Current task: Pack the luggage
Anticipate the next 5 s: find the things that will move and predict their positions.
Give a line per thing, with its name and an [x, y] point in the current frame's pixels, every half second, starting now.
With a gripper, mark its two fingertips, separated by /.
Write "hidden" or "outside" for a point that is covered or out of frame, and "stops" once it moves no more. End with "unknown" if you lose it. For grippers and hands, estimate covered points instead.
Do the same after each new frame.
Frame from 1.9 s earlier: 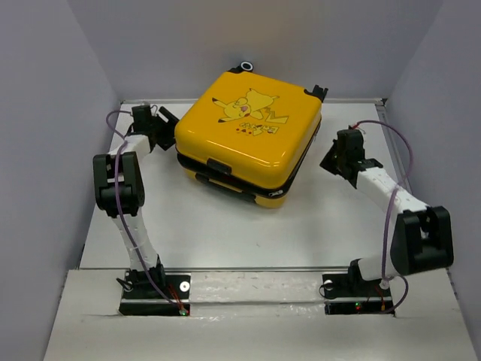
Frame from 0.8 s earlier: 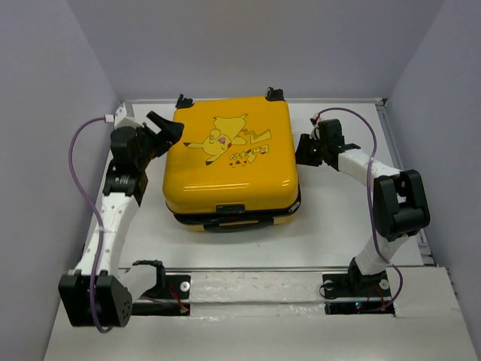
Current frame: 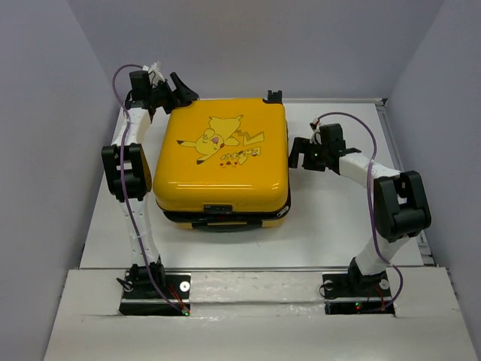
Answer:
yellow Pikachu suitcase: [223, 163] [217, 164] [213, 165] [213, 165] [216, 165] [215, 163] [214, 158] [212, 160] [208, 167] stops
robot's left gripper: [187, 105]/[199, 96] [192, 86]/[192, 86] [187, 59]/[187, 59] [172, 109]/[184, 98] [188, 100]/[195, 91] [188, 98]/[191, 91] [184, 71]/[185, 64] [174, 71]/[178, 64] [153, 98]/[164, 83] [169, 122]/[184, 120] [190, 211]/[191, 211]
robot's right gripper: [283, 165]/[300, 167] [281, 166]/[297, 170] [277, 167]/[292, 170] [277, 171]/[293, 174] [277, 173]/[292, 176] [276, 176]/[292, 179] [272, 165]/[287, 169] [271, 159]/[287, 163] [276, 151]/[292, 154] [287, 195]/[287, 195] [271, 246]/[276, 239]

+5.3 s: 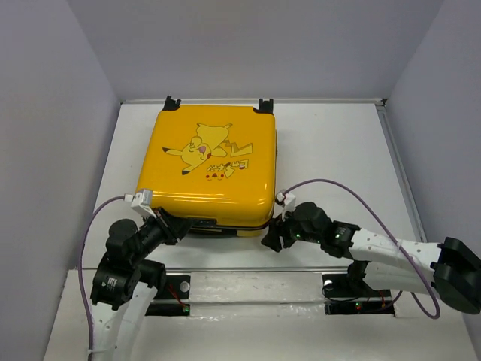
yellow Pikachu suitcase: [207, 168] [211, 160] [214, 148] [214, 148] [211, 147] [209, 145] [208, 142] [208, 142] [214, 142] [241, 143] [250, 148]
robot's left gripper: [193, 219]/[194, 219] [203, 205]/[204, 204] [241, 201]/[243, 201] [221, 221]/[229, 220] [218, 212]/[230, 208] [231, 204]/[234, 202] [223, 202]/[233, 199] [141, 144]/[163, 130] [148, 152]/[165, 140] [185, 157]/[203, 151] [186, 168]/[205, 164]
robot's right gripper: [261, 242]/[270, 234] [262, 217]/[269, 212] [272, 196]/[273, 195] [271, 196]/[277, 192] [268, 194]/[268, 194] [258, 205]/[258, 205] [233, 202]/[233, 202] [237, 203]/[237, 203] [238, 203]/[238, 203] [192, 209]/[192, 209] [198, 229]/[216, 212]

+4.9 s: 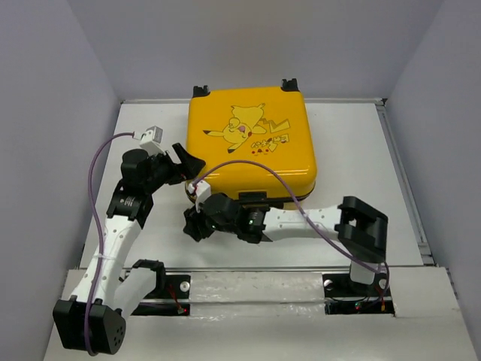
yellow Pikachu suitcase: [250, 148] [251, 149] [245, 149] [233, 150] [223, 150] [223, 150] [224, 150] [229, 145] [236, 139] stops
robot's left gripper: [185, 167]/[204, 162] [187, 169]/[206, 165] [230, 192]/[249, 194] [241, 177]/[261, 181] [202, 163]/[222, 161] [197, 205]/[209, 201] [203, 207]/[211, 204] [230, 205]/[236, 204] [243, 198]/[255, 196] [155, 146]/[174, 135] [158, 147]/[170, 133]
robot's right gripper: [184, 228]/[193, 220] [301, 130]/[324, 136] [263, 92]/[280, 92] [240, 83]/[253, 85] [250, 192]/[250, 192] [250, 233]/[260, 224] [250, 218]/[253, 215] [261, 216]/[261, 216] [247, 214]/[247, 214] [240, 218]/[240, 218] [238, 220]/[238, 220]

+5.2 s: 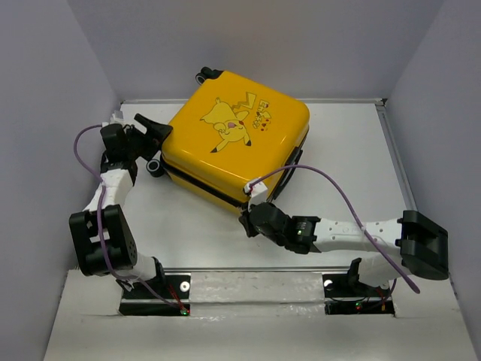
yellow Pikachu suitcase: [234, 141] [232, 142] [234, 143] [246, 141] [255, 139] [258, 138] [258, 138] [258, 138] [258, 138] [252, 141] [239, 147]
robot's left gripper: [162, 143]/[171, 127] [159, 133]/[161, 123] [158, 161]/[162, 152] [187, 176]/[192, 171] [200, 179]/[205, 176] [214, 178]/[214, 178] [186, 177]/[204, 172] [190, 185]/[207, 181] [201, 181]/[201, 181] [204, 175]/[204, 175] [189, 155]/[202, 154]
robot's right gripper: [237, 220]/[237, 220] [237, 219]/[237, 219] [257, 211]/[257, 211] [267, 201]/[267, 201] [215, 214]/[215, 214] [228, 216]/[229, 216] [254, 201]/[265, 197] [246, 195]/[251, 193] [248, 192]/[248, 192] [235, 195]/[235, 195] [223, 206]/[223, 206]

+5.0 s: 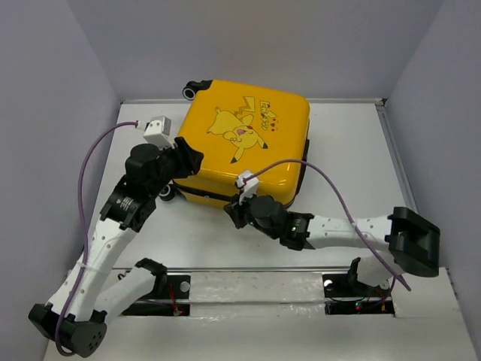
yellow Pikachu suitcase: [239, 147] [239, 147] [244, 145] [268, 137] [282, 132] stops
robot's left gripper: [189, 155]/[202, 154] [161, 145]/[187, 140] [182, 128]/[203, 126] [214, 135]/[229, 137] [248, 178]/[264, 185] [244, 187]/[262, 195] [250, 182]/[268, 190] [259, 178]/[270, 184] [260, 175]/[271, 181] [257, 174]/[269, 179] [254, 174]/[266, 179]
robot's right gripper: [223, 206]/[223, 206] [245, 203]/[245, 203] [263, 207]/[264, 206] [297, 173]/[304, 173] [296, 184]/[301, 183] [293, 190]/[306, 189] [291, 192]/[305, 191] [294, 187]/[308, 186] [298, 181]/[308, 179] [295, 178]/[303, 176] [299, 177]/[305, 175]

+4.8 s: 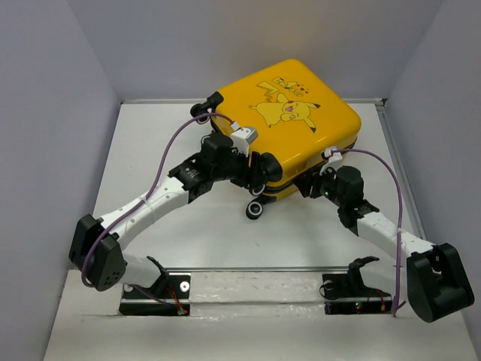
yellow Pikachu suitcase: [281, 132] [279, 130] [278, 131] [279, 130] [274, 129] [271, 130] [271, 130] [270, 130] [268, 132] [271, 133] [273, 136]
robot's left gripper: [255, 174]/[266, 179] [254, 174]/[266, 178] [255, 176]/[266, 180] [258, 174]/[269, 177] [245, 171]/[255, 174] [240, 172]/[251, 175] [240, 173]/[250, 176] [239, 172]/[250, 176] [232, 171]/[242, 174] [244, 184]/[254, 186] [268, 177]/[277, 178]
robot's right gripper: [296, 179]/[304, 177] [300, 174]/[300, 174] [294, 181]/[294, 181] [266, 215]/[266, 215] [290, 192]/[299, 191] [290, 181]/[299, 179] [283, 181]/[287, 179] [288, 178]/[288, 178] [310, 169]/[310, 169] [244, 207]/[244, 207] [257, 200]/[257, 200]

